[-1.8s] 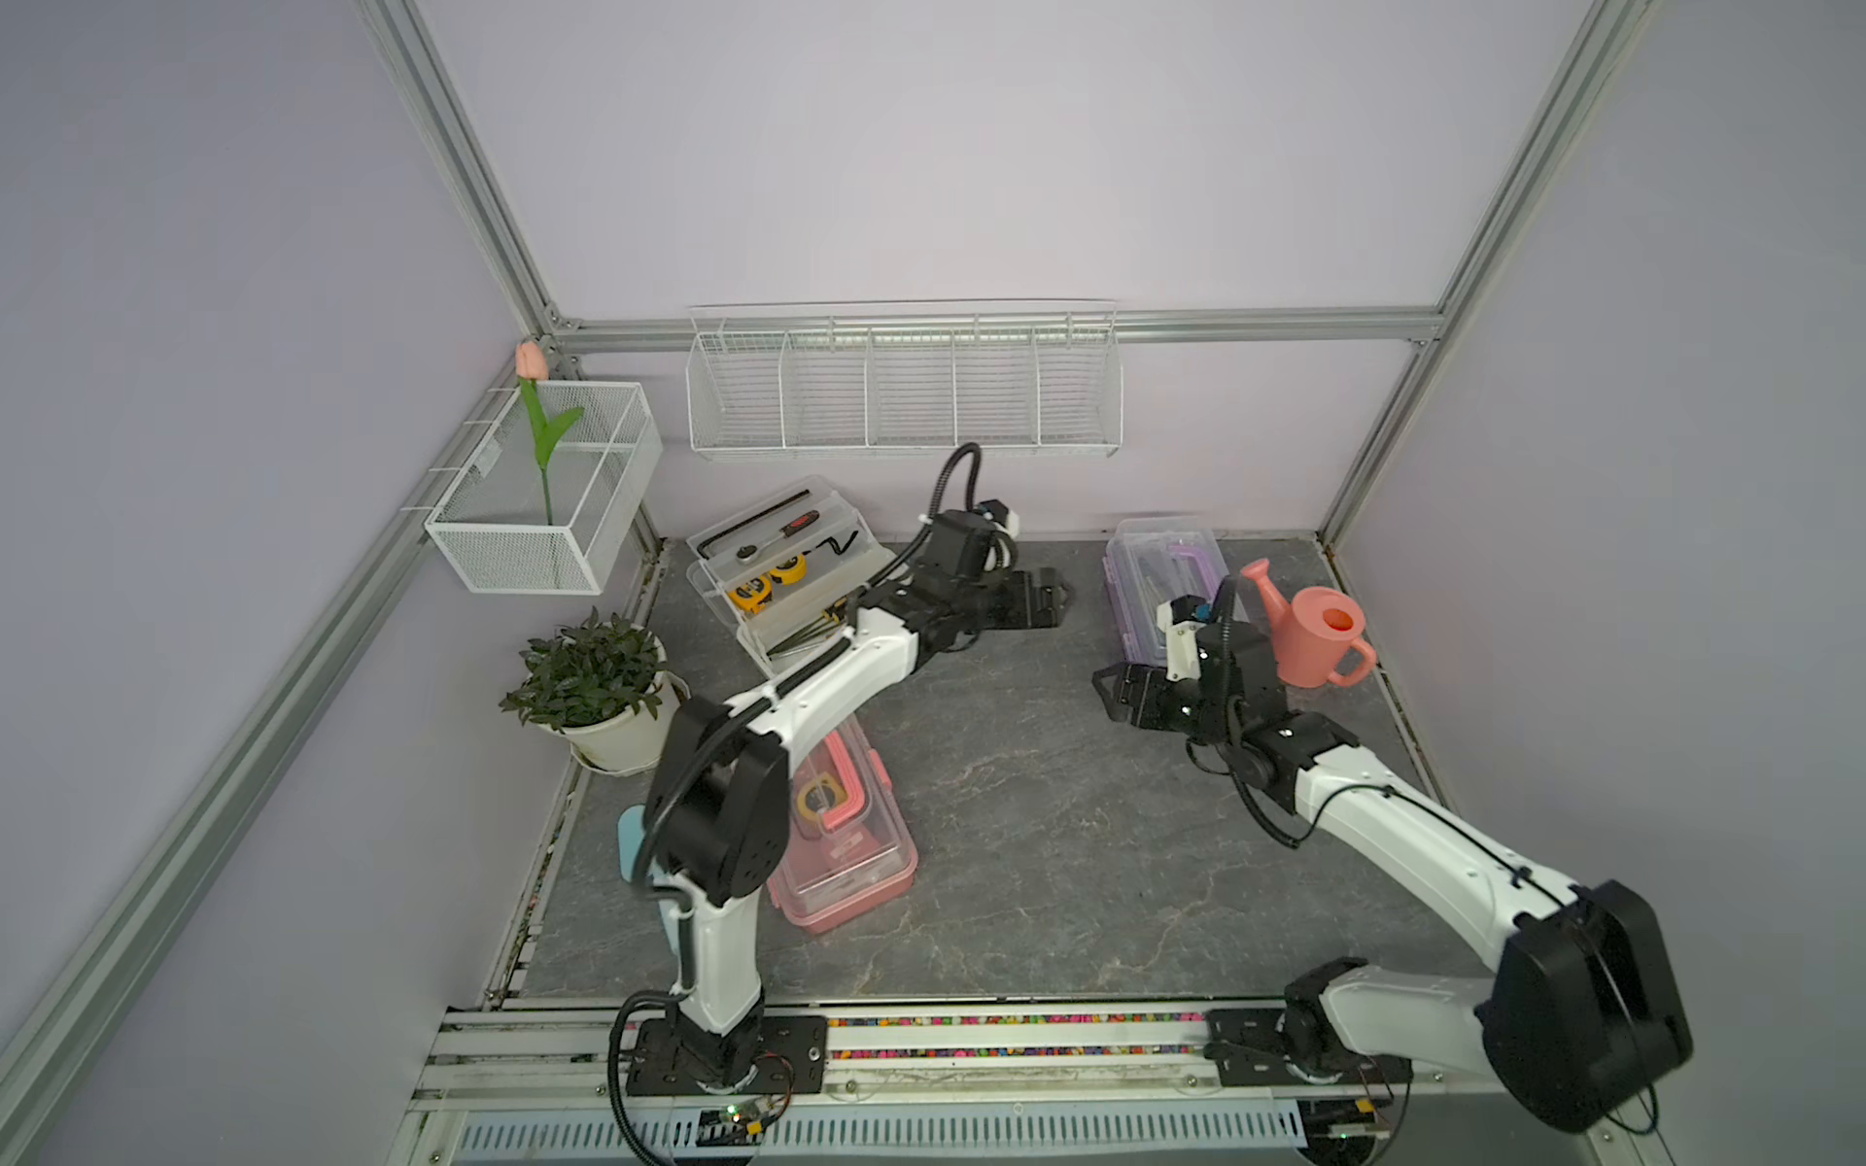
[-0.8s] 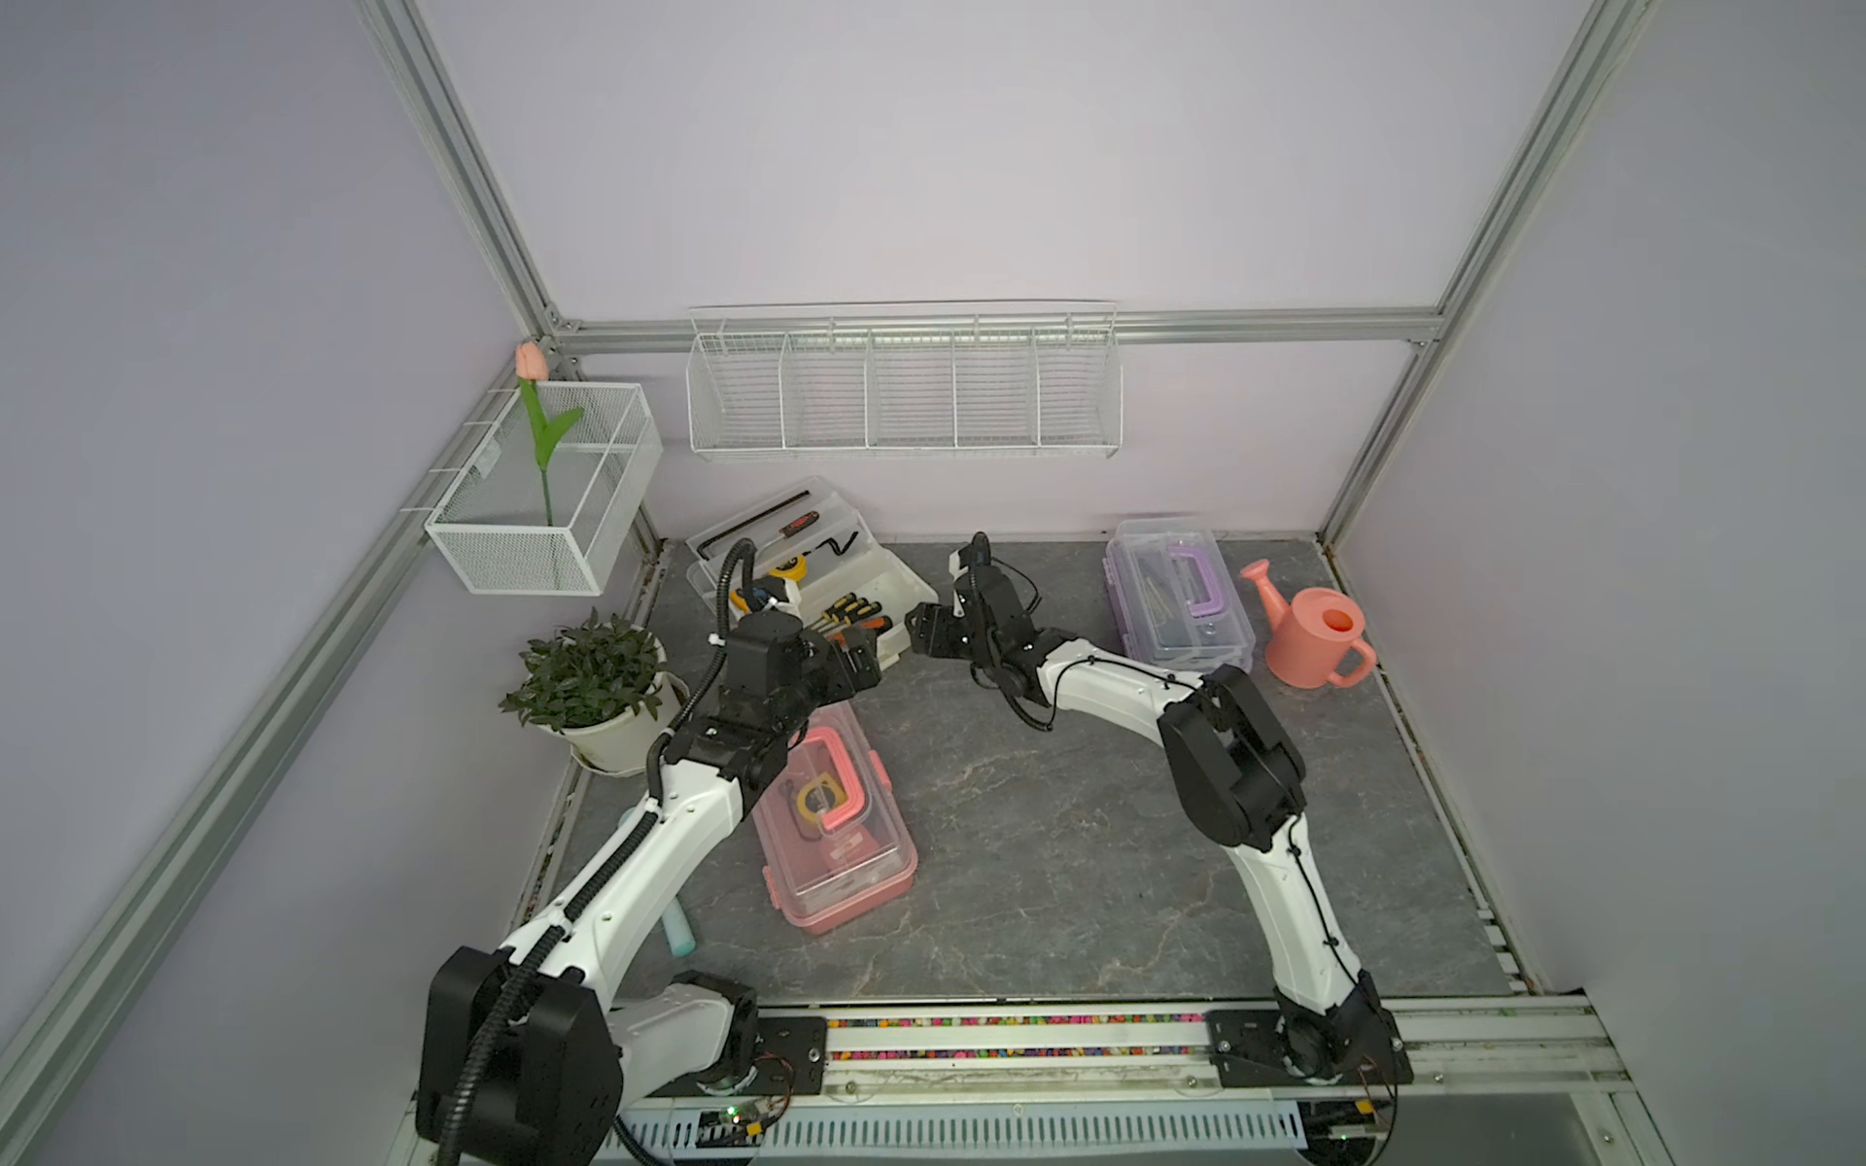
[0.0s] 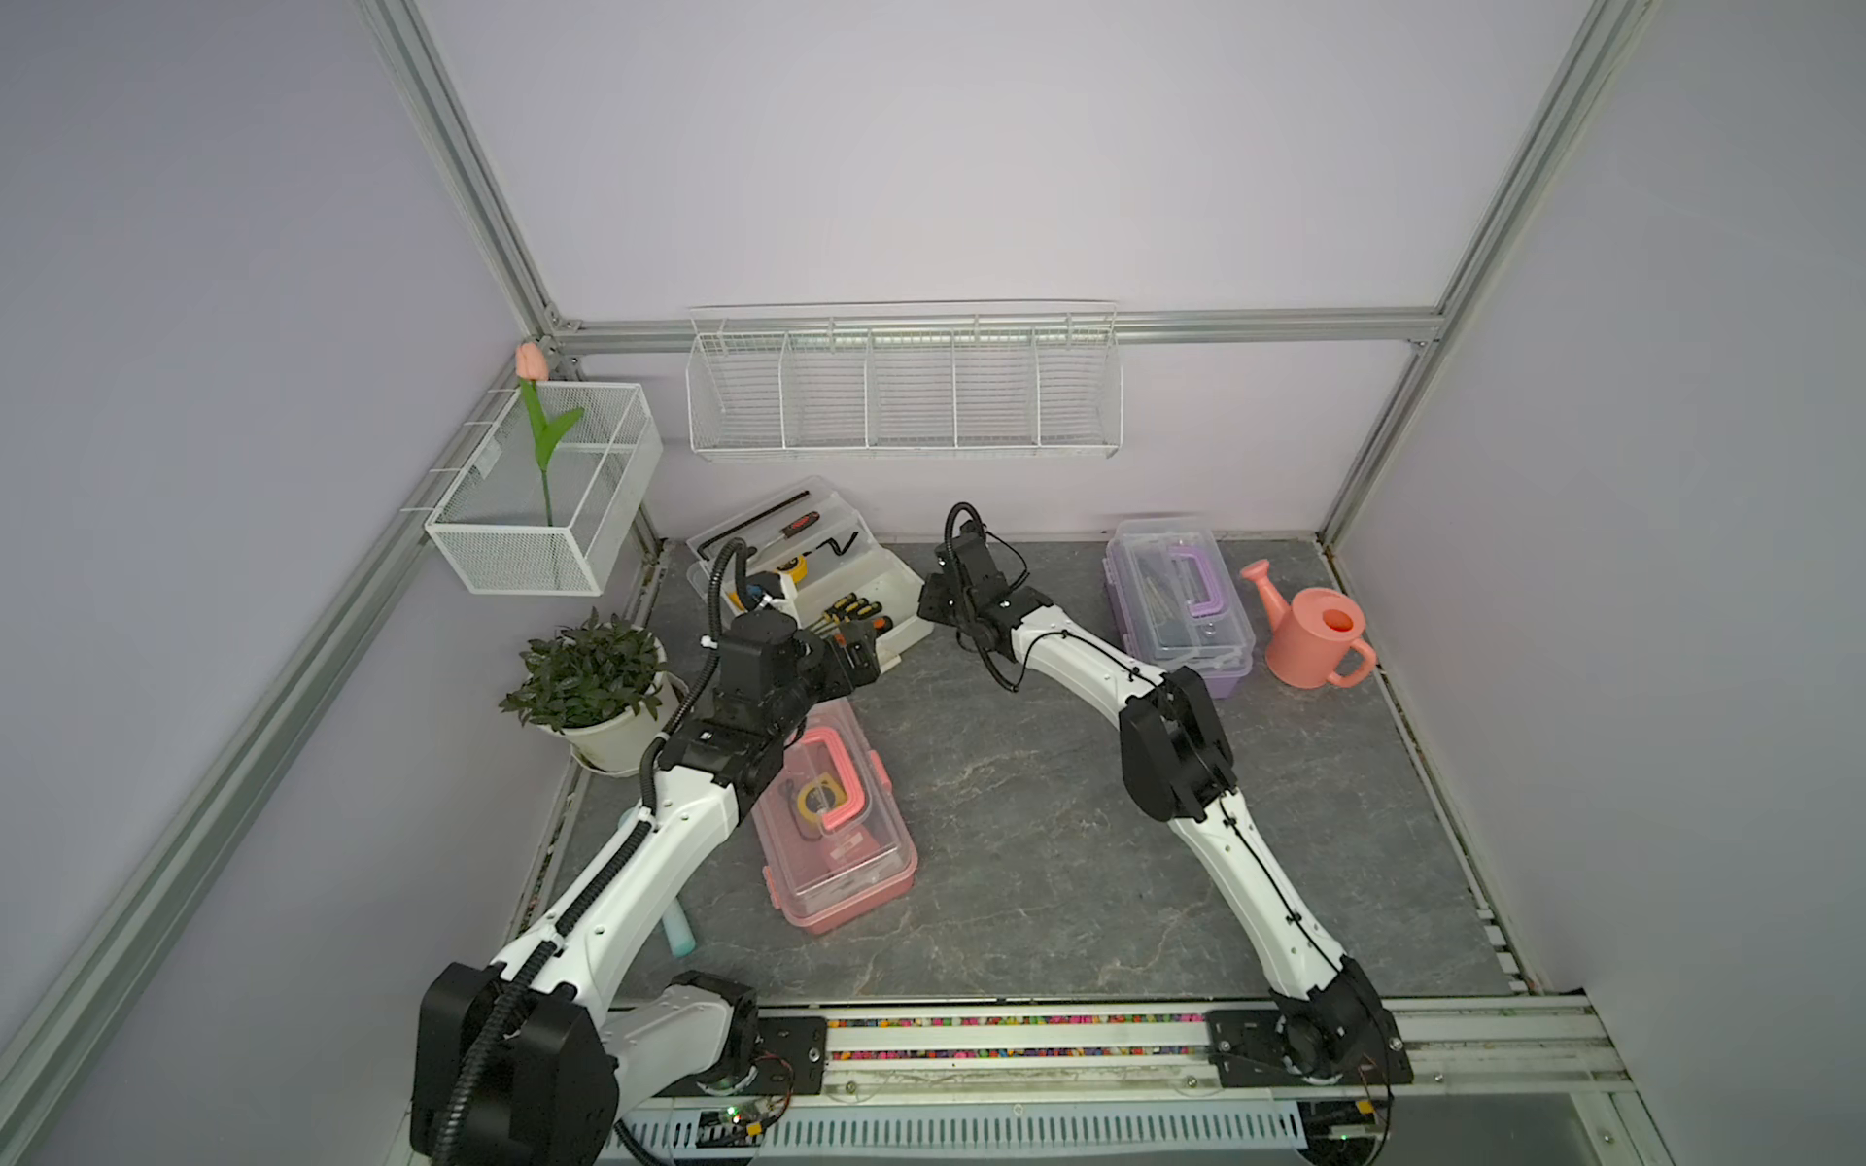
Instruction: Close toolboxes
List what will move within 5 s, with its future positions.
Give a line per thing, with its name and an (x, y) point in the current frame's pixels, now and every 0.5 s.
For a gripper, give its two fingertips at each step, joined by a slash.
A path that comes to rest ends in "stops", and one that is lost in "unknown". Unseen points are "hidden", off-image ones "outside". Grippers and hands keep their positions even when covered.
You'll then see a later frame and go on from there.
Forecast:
white toolbox with clear lid: (811, 583) (883, 598) (959, 609) (963, 609) (965, 609) (962, 606) (971, 621) (985, 648) (985, 663) stops
robot's left gripper: (800, 649)/(867, 627) (799, 652)/(867, 631) (811, 659)/(877, 638) (800, 663)/(866, 638) (764, 682)/(825, 647) (754, 676)/(816, 641) (756, 679)/(818, 644) (754, 661)/(819, 629) (764, 616)/(819, 596) (806, 637)/(847, 627) (832, 652)/(870, 647)
robot's right gripper: (930, 590)/(940, 593) (1007, 601)/(1015, 604) (1086, 627)/(1098, 629) (1002, 662)/(1034, 653) (903, 685)/(935, 669) (904, 690)/(916, 682) (944, 711)/(951, 706) (999, 769)/(1011, 758) (1003, 707)/(1038, 687) (1012, 711)/(1047, 693) (1012, 721)/(1047, 703)

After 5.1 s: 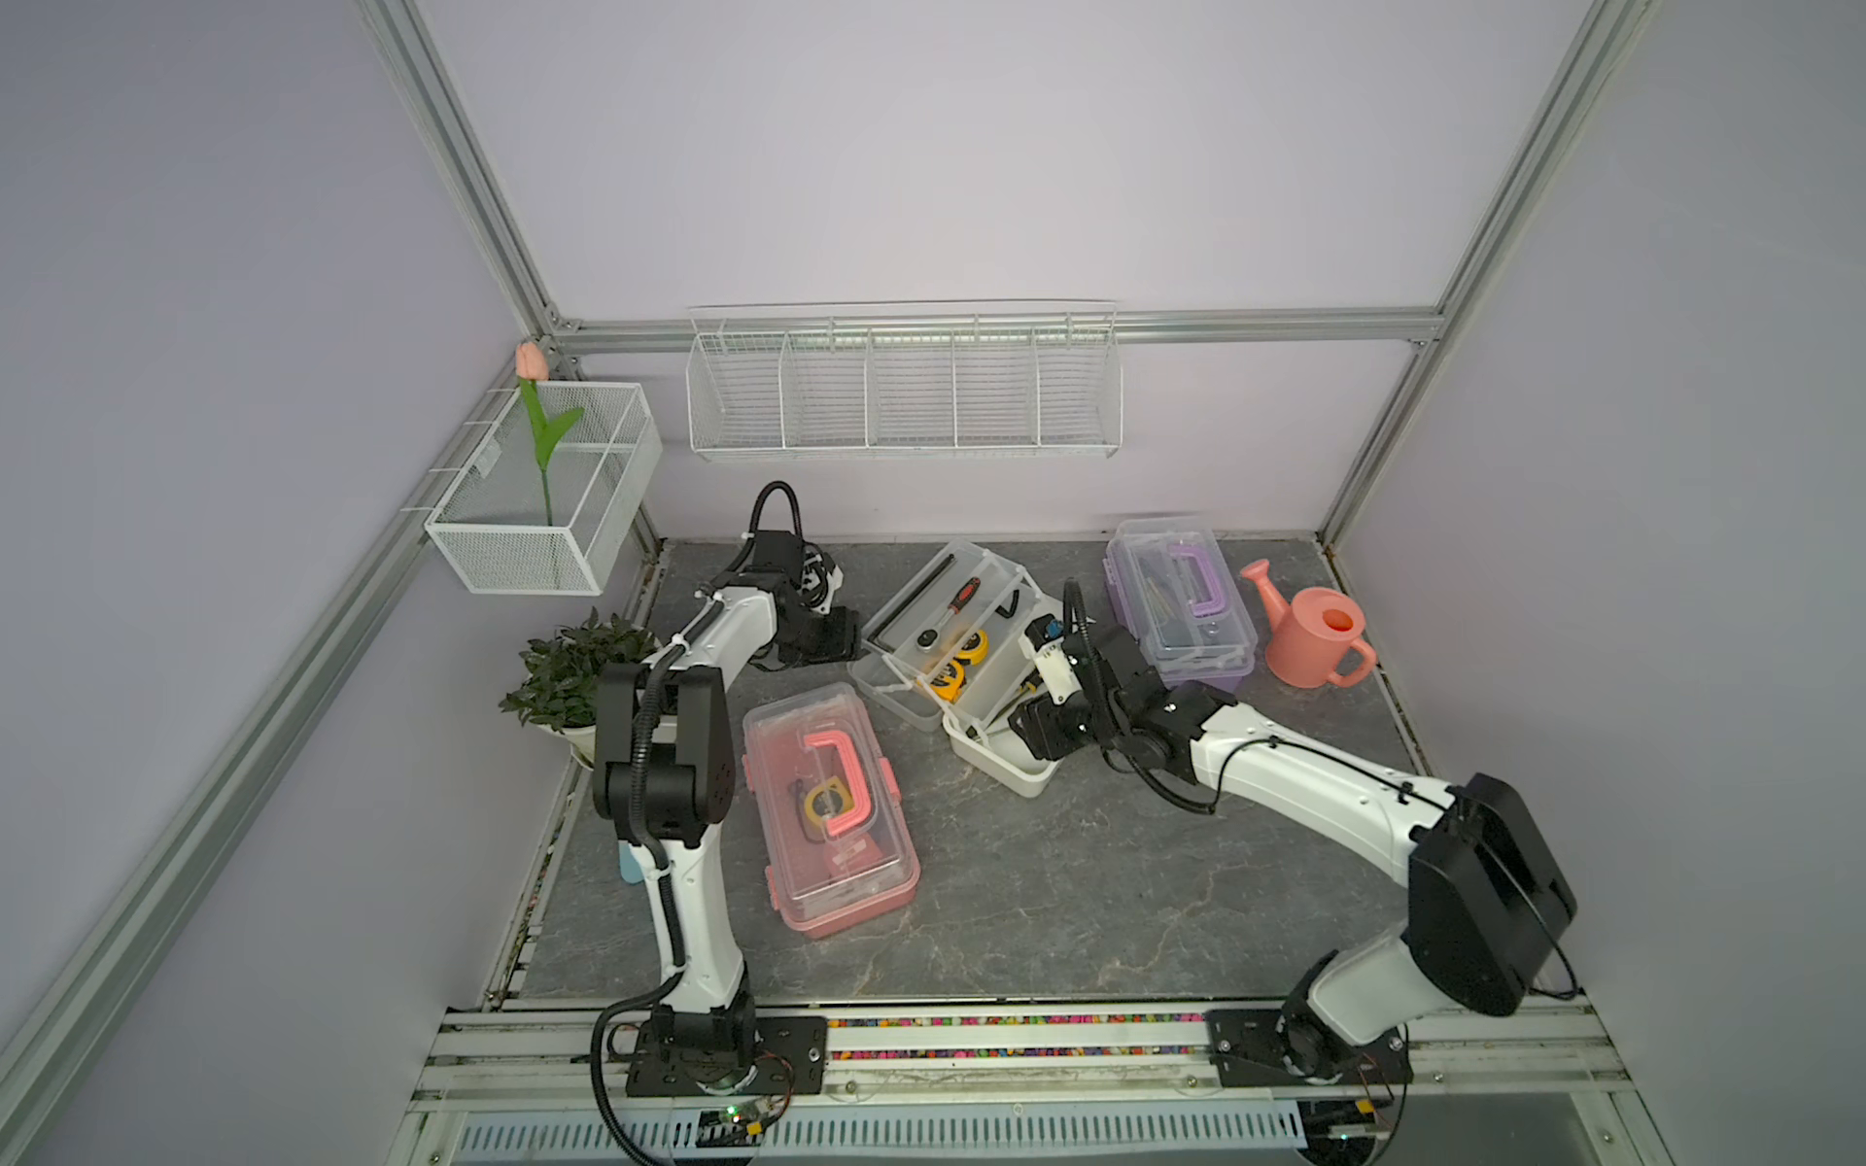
robot's left gripper: (835, 654)/(872, 649) (841, 651)/(872, 649) (827, 644)/(864, 643) (830, 642)/(864, 640) (833, 660)/(870, 655) (855, 661)/(870, 659) (845, 633)/(859, 633) (836, 605)/(852, 604) (839, 603)/(867, 600) (955, 697)/(989, 695) (938, 749)/(971, 740)
robot's right gripper: (1011, 722)/(1047, 705) (1011, 722)/(1046, 705) (1012, 725)/(1048, 708) (1013, 726)/(1049, 710) (1013, 726)/(1049, 710) (1012, 726)/(1048, 710) (1012, 726)/(1049, 710) (1013, 727)/(1050, 712) (1044, 722)/(1086, 715) (1039, 729)/(1080, 729) (1028, 742)/(1065, 743)

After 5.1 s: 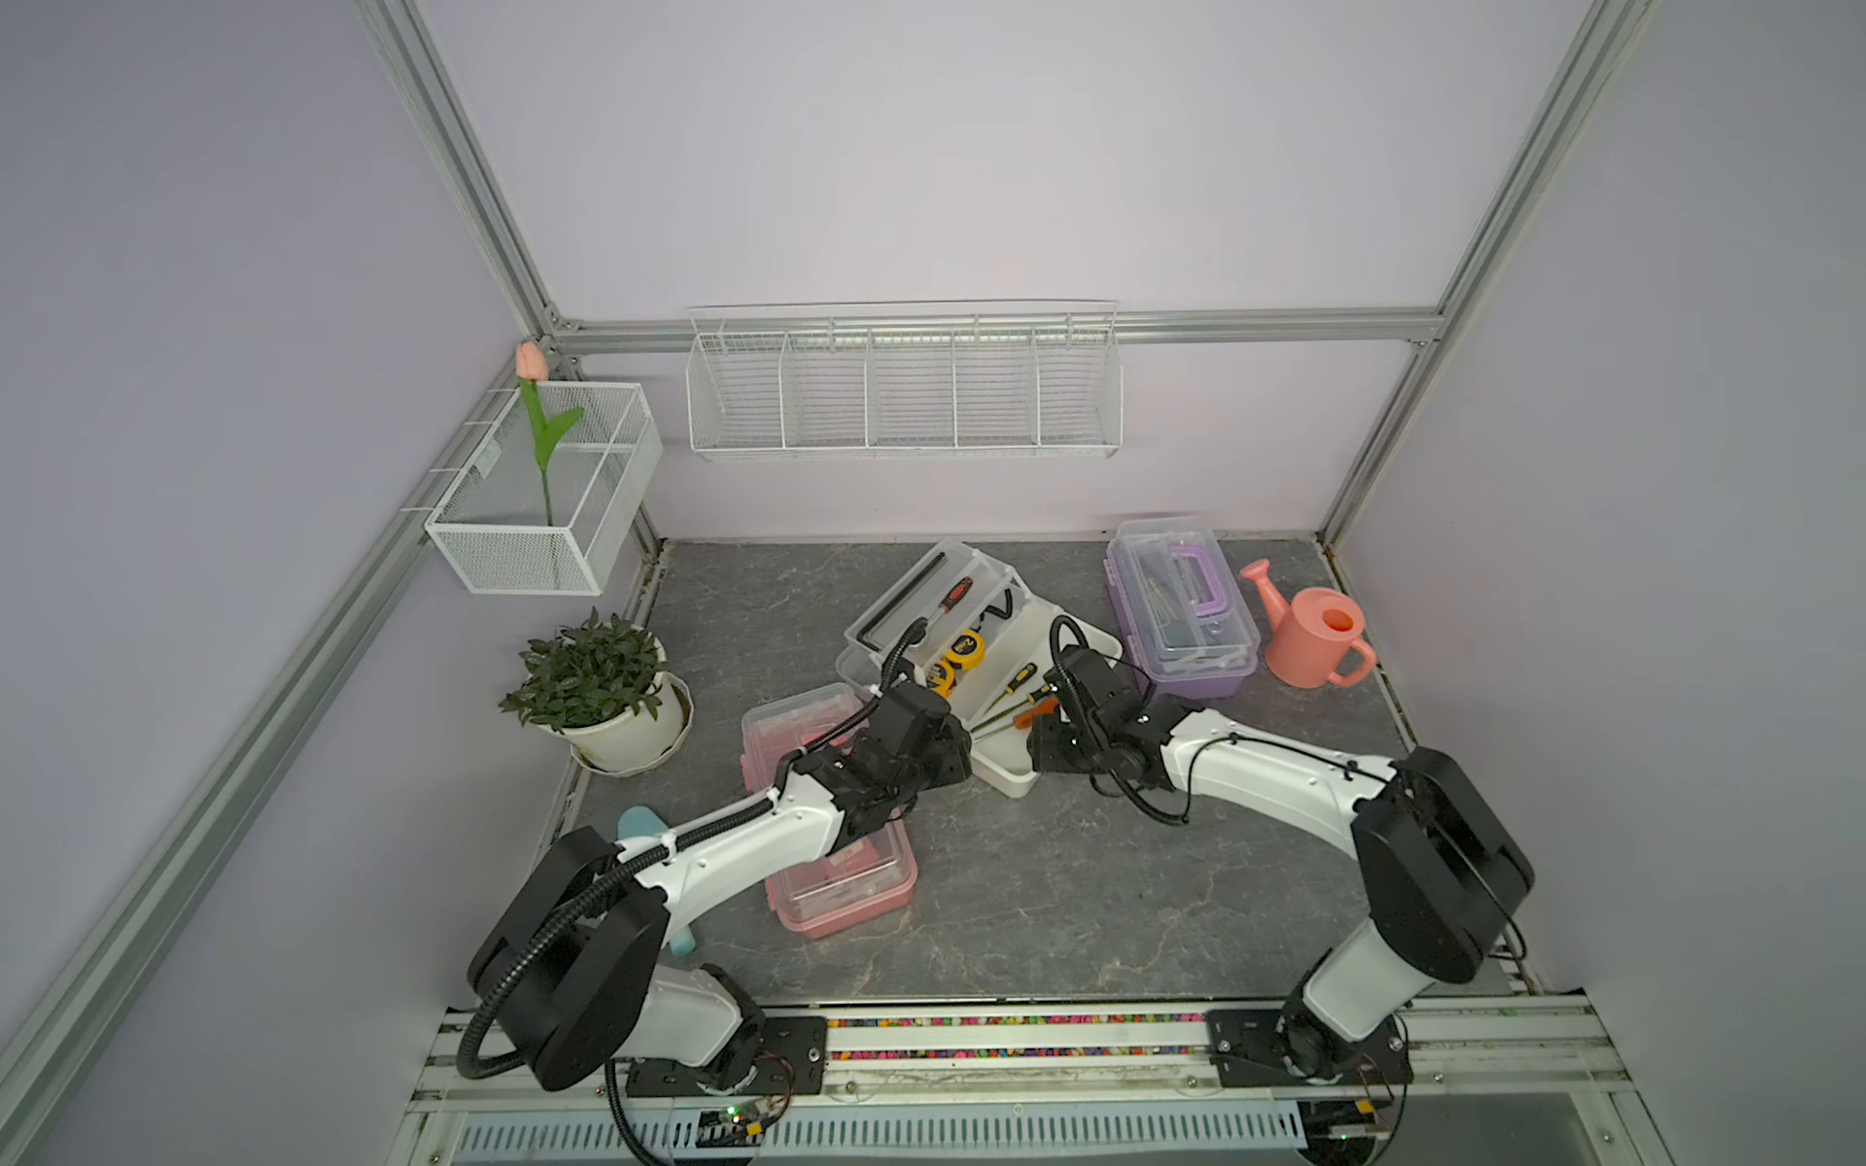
white toolbox with clear lid: (980, 665) (980, 665) (992, 670) (1000, 676) (1001, 675) (1001, 669) (994, 662) (996, 655) (1006, 654) (1018, 658) (1020, 666)
pink toolbox: (828, 810) (758, 819) stops
robot's left gripper: (932, 746)/(966, 738) (846, 745)/(880, 734) (810, 696)/(843, 680) (842, 708)/(869, 694) (856, 721)/(872, 713) (865, 706)/(871, 704) (850, 684)/(856, 683) (893, 640)/(900, 641) (957, 633)/(964, 635) (1042, 670)/(1055, 674) (1008, 638)/(1035, 643)
robot's right gripper: (1030, 744)/(1065, 745) (1041, 741)/(1067, 742) (1088, 735)/(1109, 734) (1102, 733)/(1125, 731) (1101, 734)/(1124, 732) (1101, 736)/(1124, 734) (1084, 733)/(1105, 732) (1060, 737)/(1079, 736) (1049, 737)/(1070, 736) (1041, 732)/(1063, 732) (1058, 732)/(1087, 732)

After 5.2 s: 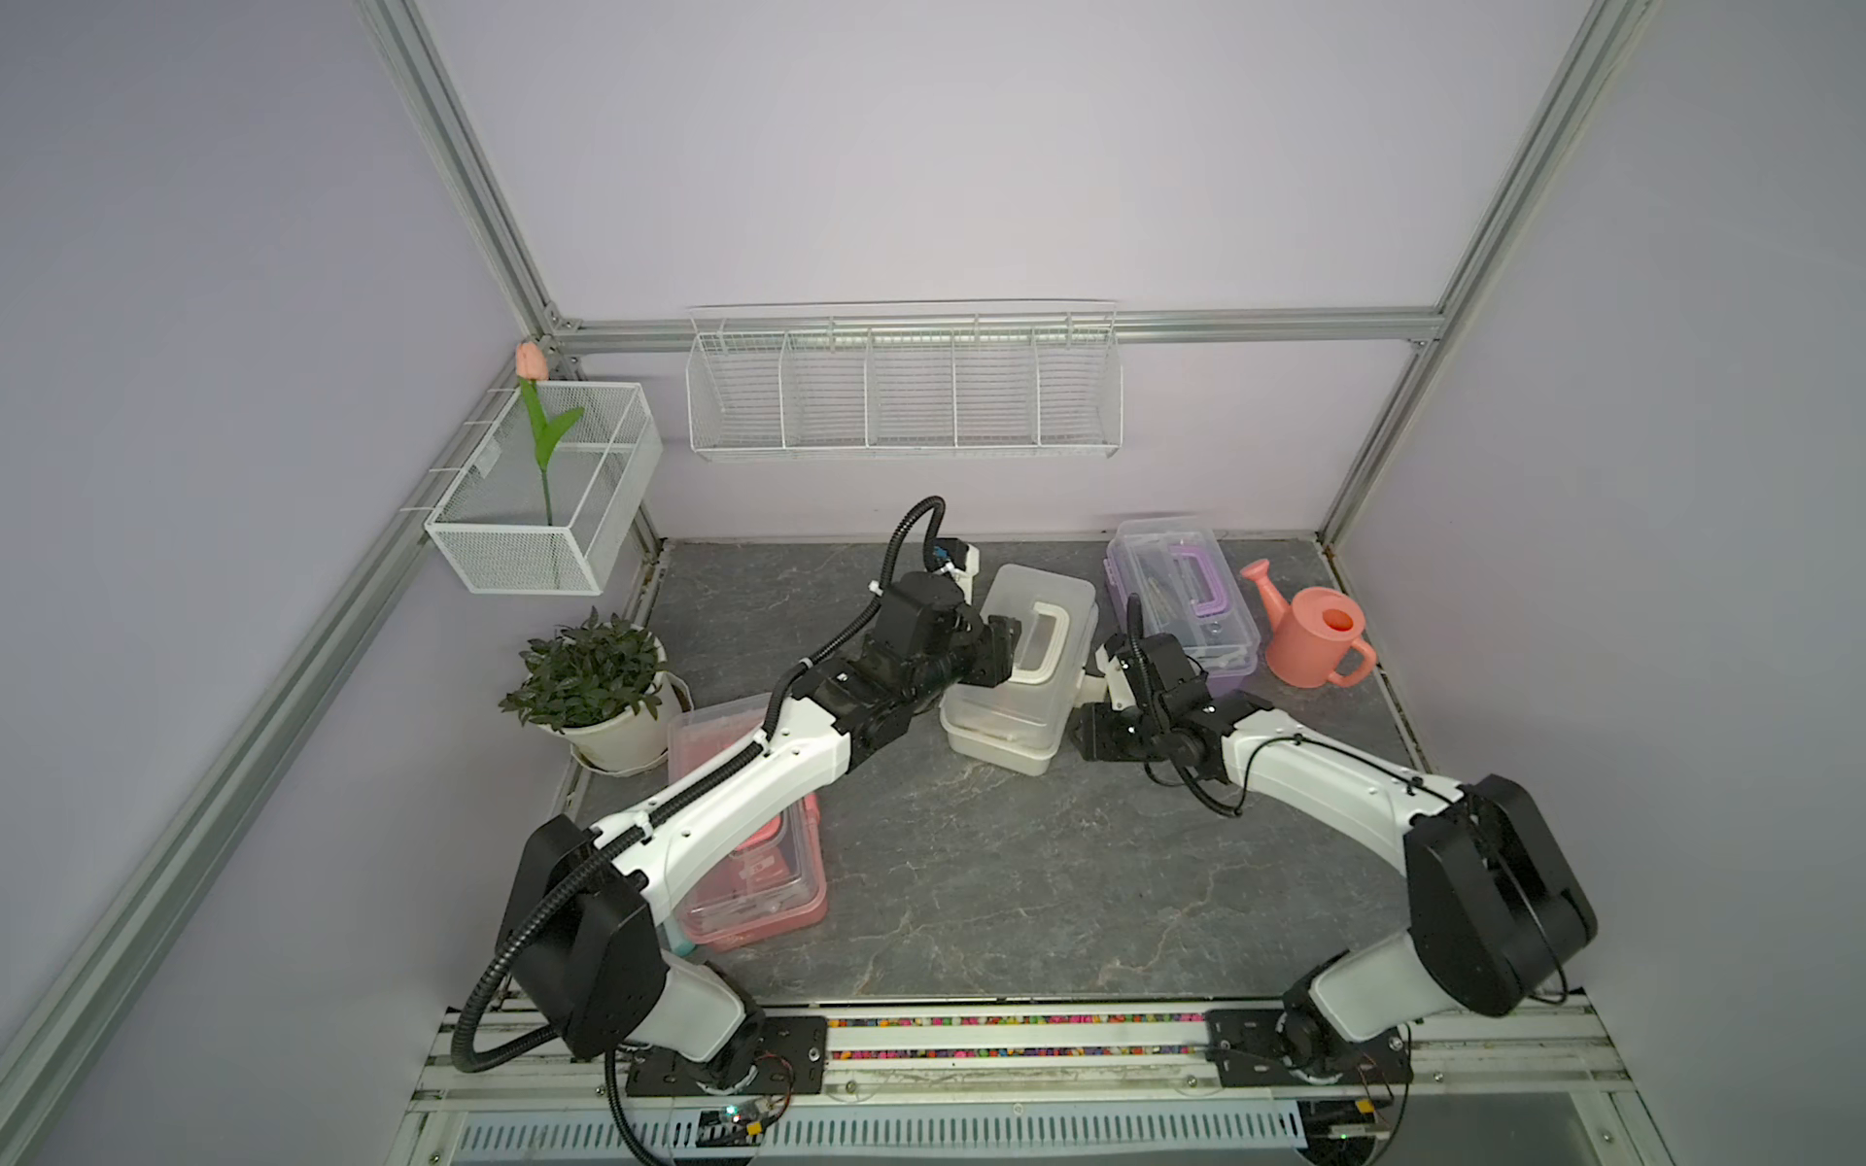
robot's left gripper: (974, 623)/(1018, 627) (997, 610)/(1050, 615) (1025, 619)/(1075, 628) (1027, 618)/(1073, 629) (1023, 626)/(1067, 637) (1022, 628)/(1066, 639) (1020, 630)/(1065, 641) (1020, 630)/(1065, 641) (1019, 635)/(1062, 648) (1005, 656)/(1046, 673) (998, 627)/(1048, 642)
robot's right gripper: (1071, 734)/(1102, 735) (1099, 715)/(1131, 719) (1131, 720)/(1152, 727) (1119, 721)/(1132, 726) (1102, 709)/(1114, 714) (1089, 700)/(1100, 704) (1085, 698)/(1095, 703) (1079, 686)/(1091, 690) (1072, 686)/(1090, 691) (1082, 688)/(1107, 690) (1096, 715)/(1127, 712)

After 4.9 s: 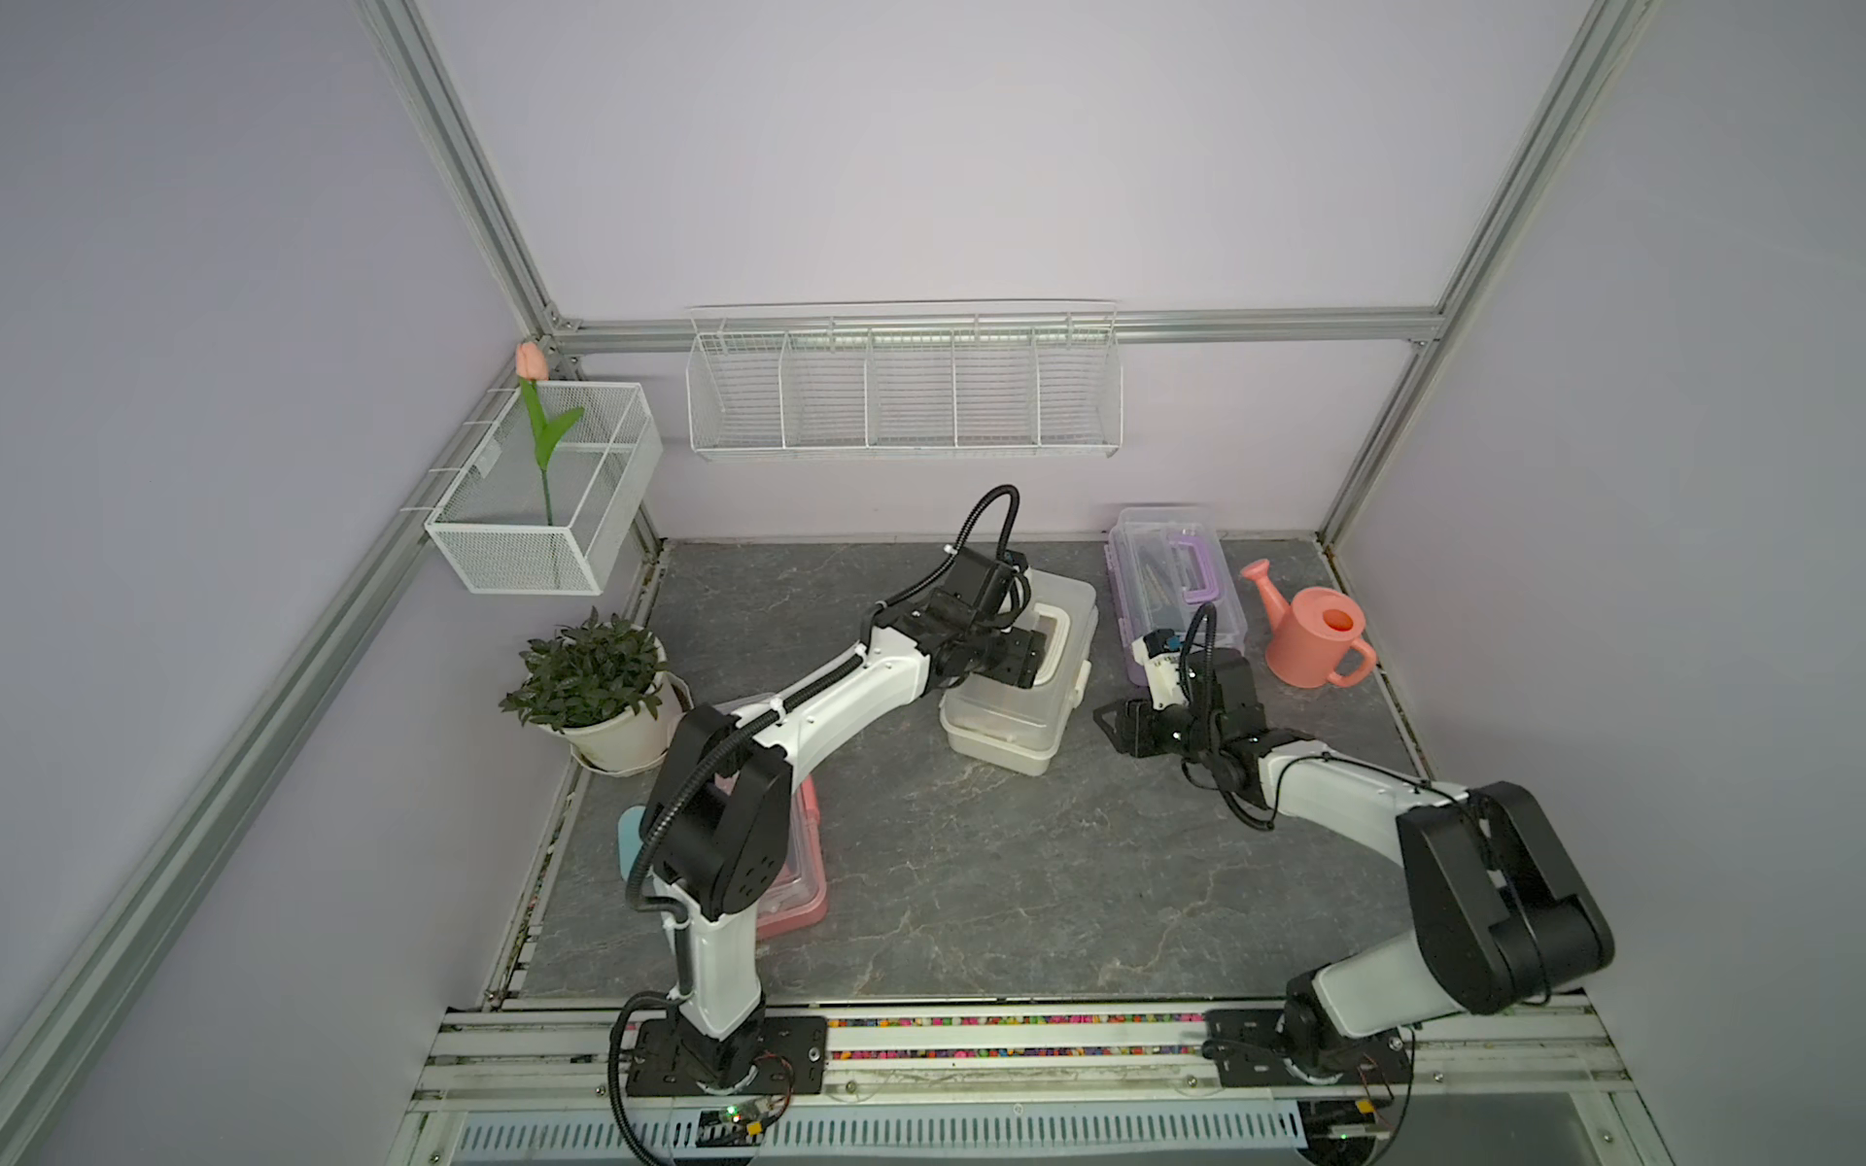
white toolbox with clear lid: (1021, 673) (1021, 673) (1021, 673) (1021, 673) (1021, 673) (1009, 681) (978, 708) (965, 719) stops
robot's left gripper: (991, 642)/(1041, 658) (1036, 575)/(1085, 592) (1054, 566)/(1106, 584) (1017, 563)/(1073, 575) (976, 572)/(1043, 582) (946, 587)/(1016, 595) (929, 609)/(999, 616) (932, 633)/(980, 637) (935, 648)/(984, 653) stops
robot's right gripper: (1095, 715)/(1125, 711) (1102, 719)/(1134, 715) (1104, 713)/(1135, 710) (1099, 614)/(1132, 616) (1068, 583)/(1099, 587) (1059, 582)/(1086, 584) (1028, 639)/(1054, 638) (1049, 710)/(1076, 697) (1034, 767)/(1059, 740) (1023, 760)/(1049, 732) (1020, 763)/(1044, 735)

